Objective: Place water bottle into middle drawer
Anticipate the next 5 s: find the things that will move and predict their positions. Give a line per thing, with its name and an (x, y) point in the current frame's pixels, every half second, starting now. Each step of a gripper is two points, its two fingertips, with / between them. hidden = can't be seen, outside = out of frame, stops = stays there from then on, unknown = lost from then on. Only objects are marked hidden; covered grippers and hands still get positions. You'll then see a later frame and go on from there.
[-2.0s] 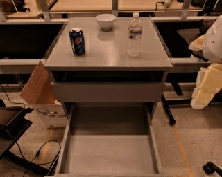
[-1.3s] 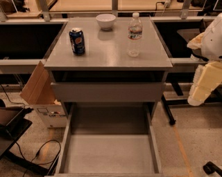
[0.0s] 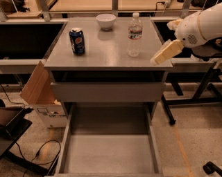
clear plastic water bottle: (135, 36) (135, 36) (135, 36) (135, 36) (135, 36) (134, 36) (134, 36) (133, 35) (135, 38) (140, 43) (145, 48)
robot gripper with yellow fingers: (153, 62)/(168, 25) (151, 60)/(167, 24) (144, 53)/(163, 19) (135, 45)/(155, 18) (128, 42)/(149, 23) (126, 41)/(141, 29) (125, 39)/(133, 34) (125, 39)/(131, 34) (127, 43)/(134, 37) (131, 49)/(138, 41) (135, 55)/(143, 46)

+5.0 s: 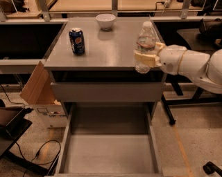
clear plastic water bottle: (145, 48) (150, 64) (152, 69) (139, 78) (121, 98) (116, 106) (109, 116) (104, 123) (99, 130) (98, 135) (96, 139)
robot gripper with yellow fingers: (135, 55)/(143, 46) (140, 70)/(148, 61) (141, 75)/(150, 66) (129, 83)/(137, 74) (112, 102)/(119, 94) (108, 111)/(115, 103) (101, 120)/(107, 112) (97, 128)/(102, 119) (93, 135)/(97, 127) (92, 140)/(96, 131) (91, 143)/(95, 134)

